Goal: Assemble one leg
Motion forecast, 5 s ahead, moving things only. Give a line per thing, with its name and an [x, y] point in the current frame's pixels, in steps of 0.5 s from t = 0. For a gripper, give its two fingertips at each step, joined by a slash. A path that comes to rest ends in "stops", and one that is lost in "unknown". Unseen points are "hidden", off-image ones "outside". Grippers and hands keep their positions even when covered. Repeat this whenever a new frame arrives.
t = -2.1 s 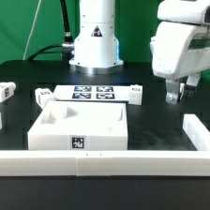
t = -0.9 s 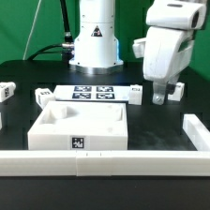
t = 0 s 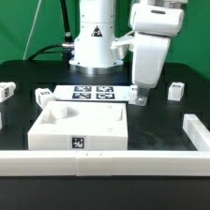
white square tabletop: [81, 124] [81, 124] [81, 124] [81, 125] [80, 126] [91, 127] [123, 130] [149, 134] [151, 135] stops
gripper: [143, 103]/[144, 92] [99, 104]/[101, 93] [94, 115]/[97, 103] [98, 115]/[100, 106] [99, 111]/[99, 110] [100, 111]/[100, 110] [135, 115]/[135, 114] [155, 118]/[155, 117] [155, 119]/[155, 118] [158, 124]/[153, 113] [158, 124]/[152, 111]

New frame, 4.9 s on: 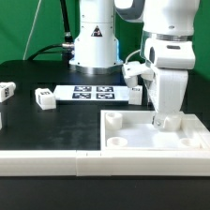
gripper: [158, 125]/[152, 112] [153, 93]/[149, 84] [148, 89]/[152, 82] [141, 89]/[163, 85] [140, 89]/[169, 87] [146, 88]/[175, 88] [154, 87]/[183, 87] [154, 86]/[182, 87] [159, 80]/[186, 82] [164, 86]/[190, 89] [162, 88]/[188, 91]

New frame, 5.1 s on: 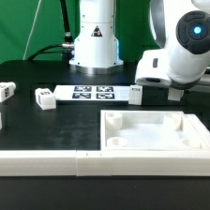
white table leg with tags: [176, 91] [174, 91] [168, 87] [160, 79] [153, 72] [146, 65] [148, 68] [165, 73] [175, 78] [183, 87] [188, 94]
gripper: [164, 89]/[186, 91] [169, 89]/[181, 90] [162, 82]/[173, 83] [157, 71]/[169, 71] [148, 74]/[160, 73] [138, 61]/[152, 60] [142, 67]/[156, 66] [162, 70]/[177, 69] [161, 71]/[176, 69] [174, 83]/[191, 80] [173, 87]/[190, 85]

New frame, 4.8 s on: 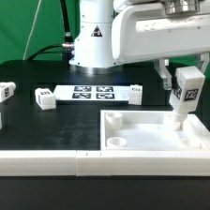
white table leg with tags: [186, 93] [191, 95] [193, 103] [193, 115] [194, 121] [194, 123] [193, 123] stops
gripper: [174, 88]/[192, 85] [171, 89]/[189, 87] [182, 100]/[200, 98] [180, 107]/[198, 105] [182, 115]/[199, 113] [181, 117]/[198, 115] [171, 119]/[208, 114] [176, 95]/outside [175, 105]/outside [173, 109]/outside [184, 107]/[201, 103]

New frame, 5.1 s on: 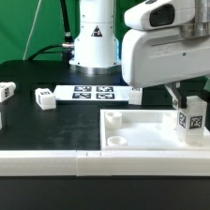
gripper: [184, 106]/[202, 103] [183, 106]/[203, 105] [180, 107]/[199, 108] [186, 105]/[200, 109] [179, 104]/[205, 110] [174, 105]/outside [172, 111]/outside [175, 112]/[208, 108] [183, 111]/[202, 110] [184, 110]/[202, 112] [190, 108]/[200, 114]

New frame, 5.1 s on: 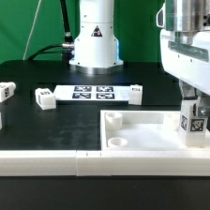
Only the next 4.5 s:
gripper: [191, 109]/[200, 114] [186, 107]/[201, 116] [178, 106]/outside [172, 110]/outside [171, 113]/outside [183, 113]/[203, 114] [181, 112]/[198, 117] [182, 110]/[192, 117] [177, 107]/[201, 121] [175, 109]/outside

